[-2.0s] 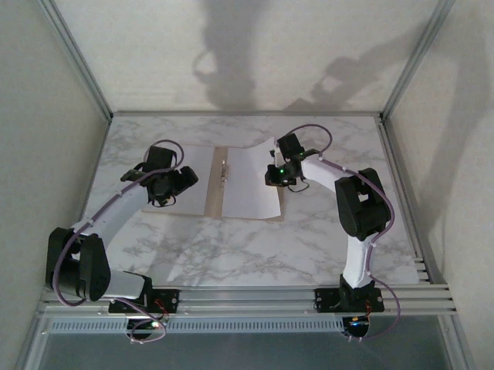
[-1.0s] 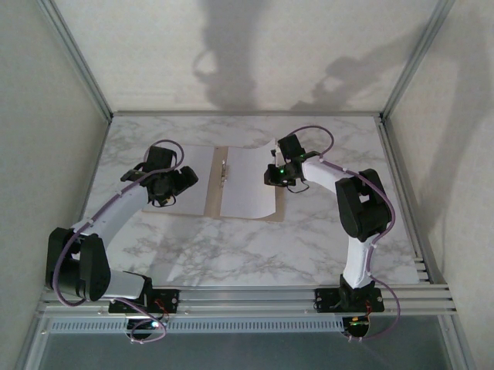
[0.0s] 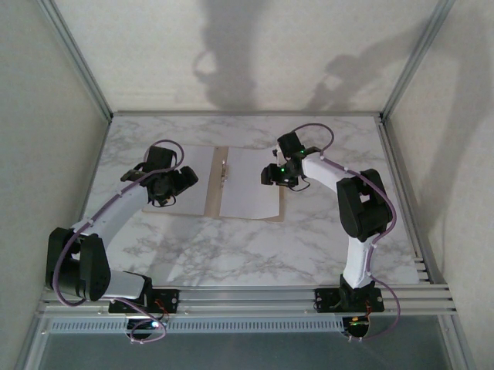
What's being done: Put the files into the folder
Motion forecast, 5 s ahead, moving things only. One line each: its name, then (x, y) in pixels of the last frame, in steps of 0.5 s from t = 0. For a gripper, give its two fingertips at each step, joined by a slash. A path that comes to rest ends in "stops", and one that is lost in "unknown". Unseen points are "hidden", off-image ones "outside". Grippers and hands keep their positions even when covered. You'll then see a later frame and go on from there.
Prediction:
white paper sheets: (251, 183) (252, 184) (252, 184) (252, 184) (252, 184) (253, 186) (253, 187) (254, 188) (255, 189) (255, 189) (277, 178)
brown folder with metal clip: (215, 183) (215, 183) (215, 183) (215, 183) (215, 183) (215, 184) (215, 185) (216, 185) (217, 185) (217, 185) (241, 180)
robot's left gripper: (171, 194)/(191, 180) (171, 194)/(191, 180) (172, 189)/(192, 175) (193, 149)/(215, 142) (216, 144)/(235, 142) (225, 154)/(241, 153) (224, 169)/(239, 168) (223, 175)/(238, 174) (176, 180)/(192, 172) (178, 194)/(195, 187) (205, 196)/(222, 191)
robot's right gripper: (265, 182)/(277, 184) (269, 183)/(283, 185) (272, 176)/(286, 177) (270, 187)/(283, 190) (270, 187)/(281, 191) (271, 183)/(282, 187) (271, 182)/(283, 186) (270, 175)/(282, 179) stops

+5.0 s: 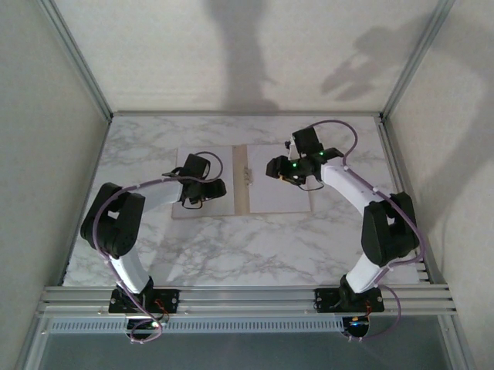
robot's left gripper: (205, 196)/(222, 191) (214, 192)/(231, 188) (199, 190)/(215, 185) (195, 193)/(211, 188) (193, 193)/(210, 189) (192, 194)/(209, 189) stops
robot's right gripper: (268, 174)/(281, 178) (254, 169)/(267, 172) (249, 169)/(261, 170) (250, 170)/(257, 170) (250, 173)/(255, 173) (247, 171)/(254, 170) (248, 171)/(253, 171) (248, 172)/(254, 172) (249, 172)/(254, 172) (250, 176)/(254, 175) (248, 172)/(255, 171)

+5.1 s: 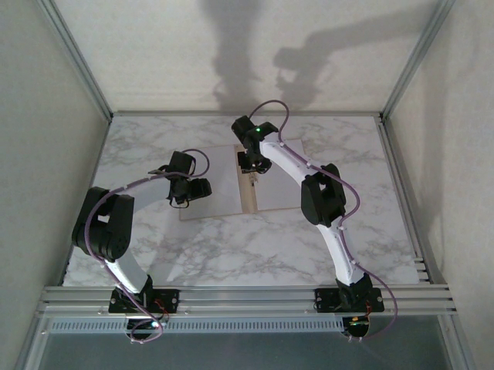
robot's right gripper: (248, 171)/(255, 171) (250, 172)/(254, 172) (251, 173)/(253, 173) (252, 176)/(253, 176) (253, 176)/(253, 176) (254, 178)/(255, 177) (254, 179)/(255, 178) (254, 180)/(255, 180) (255, 182)/(255, 182) stops

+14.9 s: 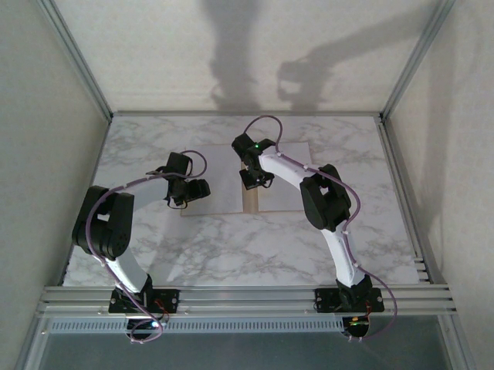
robot's left gripper: (189, 198)/(205, 193) (189, 198)/(205, 193) (189, 198)/(205, 193) (189, 198)/(205, 193) (189, 198)/(205, 193) (189, 198)/(205, 193) (189, 198)/(205, 193) (189, 198)/(205, 192) (181, 183)/(203, 174) (175, 214)/(189, 207) (179, 216)/(188, 210)
robot's right gripper: (257, 184)/(257, 184) (258, 184)/(258, 184) (257, 185)/(258, 185) (257, 186)/(257, 186) (256, 187)/(256, 187) (251, 189)/(252, 189) (251, 185)/(252, 185) (251, 166)/(253, 166) (271, 172)/(276, 172) (279, 189)/(286, 189) (279, 189)/(285, 189)

